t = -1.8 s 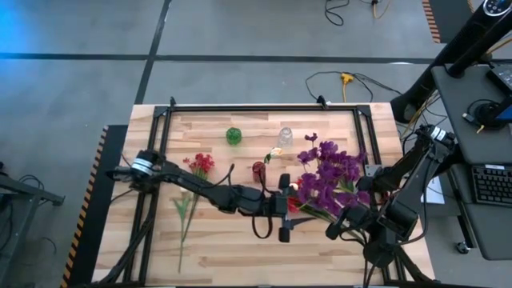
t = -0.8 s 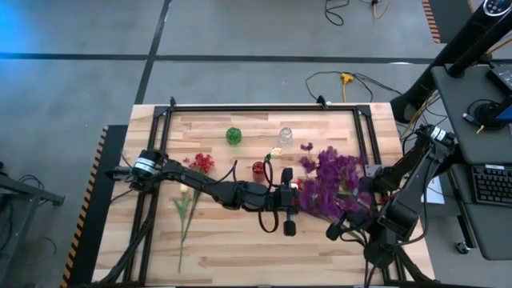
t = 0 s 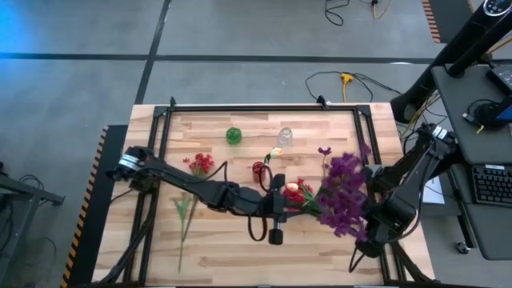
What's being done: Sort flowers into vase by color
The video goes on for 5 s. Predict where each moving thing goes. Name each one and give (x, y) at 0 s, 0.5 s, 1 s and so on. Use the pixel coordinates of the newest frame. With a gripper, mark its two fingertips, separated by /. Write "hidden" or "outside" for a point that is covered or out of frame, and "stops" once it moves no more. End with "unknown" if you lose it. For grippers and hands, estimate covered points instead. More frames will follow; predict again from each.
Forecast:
purple flower bunch: (348, 191) (340, 186) (337, 180) (336, 173) (336, 170) (336, 170) (336, 170) (336, 170) (337, 168) (338, 164) (340, 161)
purple flower bunch: (327, 198) (319, 201) (314, 197) (315, 185) (317, 177) (317, 177) (317, 177) (317, 176) (318, 174) (320, 170) (321, 166)
robot's left gripper: (307, 213)/(307, 213) (292, 223)/(292, 223) (281, 220)/(281, 220) (281, 208)/(281, 213) (286, 208)/(286, 213) (300, 184)/(299, 202) (307, 178)/(305, 197) (314, 176)/(312, 195) (317, 180)/(316, 190) (316, 182)/(316, 184) (313, 174)/(313, 174)
robot's right gripper: (323, 178)/(323, 178) (327, 168)/(327, 167) (331, 163)/(331, 162) (326, 170)/(327, 170) stops

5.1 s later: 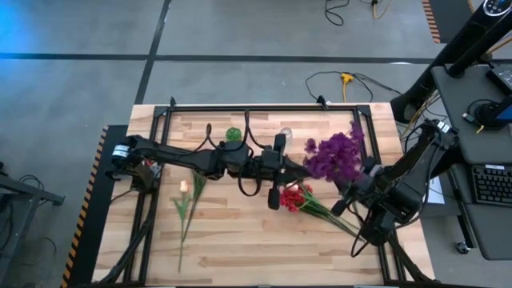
purple flower bunch: (340, 160) (332, 146) (321, 131) (312, 130) (305, 132) (297, 134) (295, 142) (301, 161) (304, 168) (300, 164) (297, 157)
purple flower bunch: (322, 165) (316, 149) (307, 134) (298, 132) (289, 134) (281, 135) (281, 144) (287, 162) (291, 166) (287, 160) (278, 152)
robot's left gripper: (312, 172)/(312, 172) (310, 161)/(310, 161) (298, 148)/(298, 148) (284, 137)/(284, 137) (269, 135)/(269, 135) (266, 144)/(266, 144) (267, 152)/(267, 152) (273, 169)/(273, 169) (276, 172)/(276, 172) (274, 164)/(274, 165) (259, 155)/(259, 155)
robot's right gripper: (327, 168)/(327, 168) (329, 156)/(329, 156) (331, 151)/(331, 151) (327, 151)/(327, 151) (328, 149)/(328, 149) (324, 156)/(325, 154) (317, 164)/(326, 151) (303, 167)/(310, 149) (300, 172)/(302, 158) (300, 169)/(301, 168) (305, 166)/(305, 165)

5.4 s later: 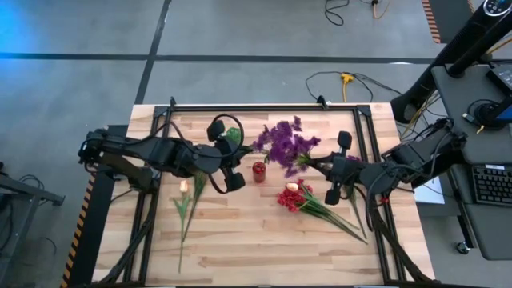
purple flower bunch: (295, 153) (306, 142) (322, 133) (326, 138) (323, 139) (318, 132) (303, 122) (287, 112) (290, 109) stops
purple flower bunch: (270, 144) (258, 141) (250, 156) (230, 173) (214, 185) (204, 198) (204, 205) (204, 212) (202, 211) (204, 212) (209, 217)
robot's left gripper: (251, 148)/(251, 148) (240, 149)/(240, 149) (227, 164)/(227, 164) (209, 189)/(209, 189) (193, 200)/(193, 200) (185, 197)/(188, 202) (209, 189)/(212, 198) (216, 196)/(216, 202) (195, 191)/(195, 191) (201, 200)/(201, 200) (213, 203)/(213, 203)
robot's right gripper: (307, 162)/(307, 161) (315, 153)/(315, 152) (326, 149)/(326, 149) (334, 157)/(335, 156) (332, 159)/(333, 158) (322, 151)/(322, 151) (304, 138)/(305, 137) (291, 130)/(291, 129) stops

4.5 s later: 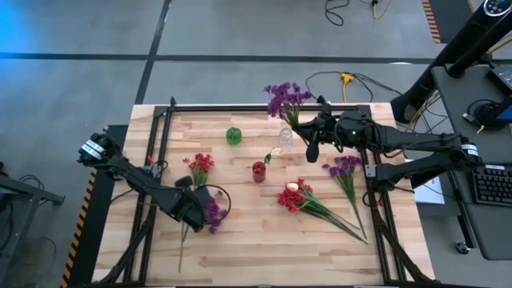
purple flower bunch: (290, 109) (290, 109) (294, 100) (298, 92) (292, 91) (293, 93) (291, 95) (289, 96) (288, 97) (288, 99) (286, 104)
robot's left gripper: (201, 200)/(201, 200) (213, 203)/(213, 203) (223, 193)/(223, 193) (221, 185)/(221, 185) (218, 176)/(218, 176) stops
robot's right gripper: (292, 127)/(293, 127) (293, 128)/(293, 128) (292, 115)/(292, 114) (289, 107)/(289, 106) (284, 105)/(285, 104) (285, 106)/(285, 105) (284, 108)/(284, 108) (282, 110)/(283, 109) (282, 111)/(282, 109) stops

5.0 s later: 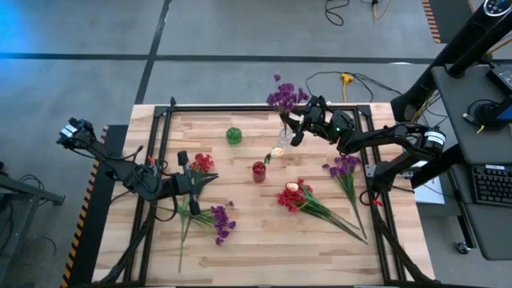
purple flower bunch: (286, 104) (284, 110) (286, 112) (277, 111) (271, 112) stops
robot's left gripper: (218, 176)/(218, 176) (218, 176)/(218, 176) (218, 176)/(218, 176) (216, 170)/(216, 170) (216, 172)/(216, 172) (216, 193)/(216, 193) (205, 206)/(205, 206) (199, 210)/(199, 210) (199, 219)/(199, 219) (201, 230)/(201, 230) (194, 222)/(193, 225)
robot's right gripper: (280, 114)/(284, 107) (282, 115)/(287, 105) (288, 116)/(294, 106) (293, 121)/(300, 109) (299, 129)/(306, 119) (300, 151)/(305, 142) (301, 171)/(304, 162) (305, 174)/(308, 165) (317, 179)/(322, 171) (328, 201)/(333, 193) (322, 208)/(327, 199)

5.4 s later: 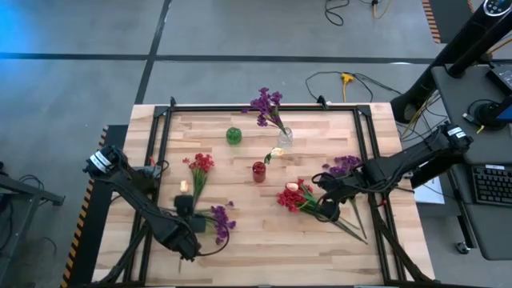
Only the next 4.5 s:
purple flower bunch: (210, 219) (210, 219) (210, 219) (218, 214) (225, 219) (235, 242) (247, 246) (256, 249) (260, 247) (270, 237)
robot's left gripper: (190, 214)/(189, 224) (188, 211)/(188, 220) (188, 214)/(188, 217) (194, 217)/(194, 218) (209, 220)/(209, 221) (228, 236)/(228, 236) (248, 239)/(248, 239) (253, 232)/(253, 232) (256, 229)/(256, 230) (255, 228)/(254, 235)
robot's right gripper: (319, 210)/(323, 200) (319, 210)/(323, 200) (319, 208)/(323, 199) (319, 209)/(322, 198) (309, 206)/(311, 193) (282, 226)/(281, 210) (258, 239)/(258, 222) (252, 244)/(251, 227) (251, 239)/(251, 229) (252, 233)/(252, 232)

